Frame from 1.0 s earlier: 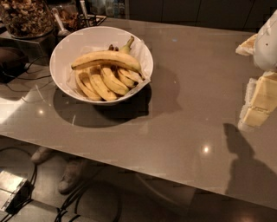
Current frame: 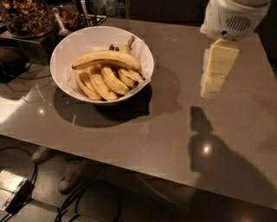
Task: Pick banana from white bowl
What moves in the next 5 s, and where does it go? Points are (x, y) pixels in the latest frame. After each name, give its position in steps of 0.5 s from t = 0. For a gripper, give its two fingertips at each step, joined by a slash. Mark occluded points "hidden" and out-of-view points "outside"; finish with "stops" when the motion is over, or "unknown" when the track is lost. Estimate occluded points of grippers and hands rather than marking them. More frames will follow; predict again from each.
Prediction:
robot gripper: (208, 96)/(206, 73) (199, 91)/(198, 68) (184, 85)/(183, 62) (166, 81)/(163, 58) (151, 78)/(148, 55) (140, 71)/(137, 51) (131, 66)/(129, 46) (126, 66)/(124, 46) (123, 68)/(120, 48) (122, 72)/(119, 51) (122, 71)/(119, 53)

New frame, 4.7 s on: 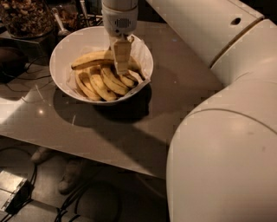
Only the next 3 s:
yellow banana: (108, 59) (109, 60) (109, 60) (112, 61) (119, 62) (125, 67) (132, 72)
robot gripper: (122, 73)/(119, 52) (122, 70)/(119, 54) (122, 68)/(120, 56) (123, 67)/(122, 57) (128, 67)/(126, 57) (136, 74)/(134, 62) (143, 81)/(141, 67)

